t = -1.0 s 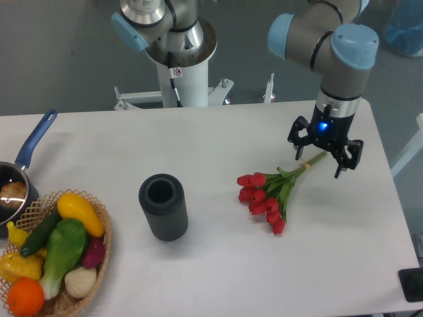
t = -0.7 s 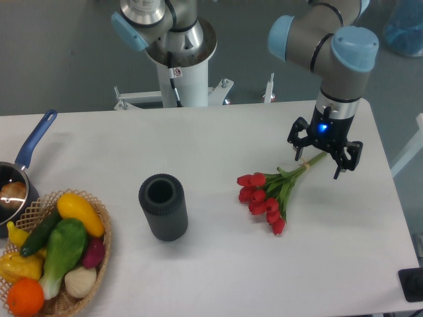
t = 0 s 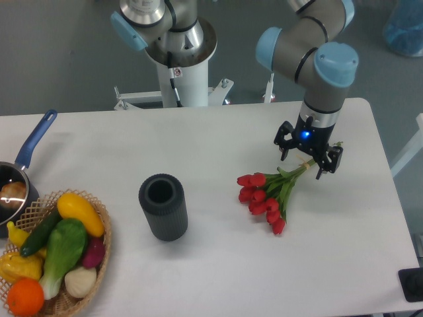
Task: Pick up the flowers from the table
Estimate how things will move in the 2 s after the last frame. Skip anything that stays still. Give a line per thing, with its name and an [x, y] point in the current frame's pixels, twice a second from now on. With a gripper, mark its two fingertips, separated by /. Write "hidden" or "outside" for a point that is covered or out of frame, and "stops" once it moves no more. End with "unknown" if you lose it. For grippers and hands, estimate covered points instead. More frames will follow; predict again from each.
gripper: [316, 176]/[284, 159] [305, 180]/[276, 160] [291, 194]/[264, 172] [282, 194]/[268, 182] [293, 186]/[293, 186]

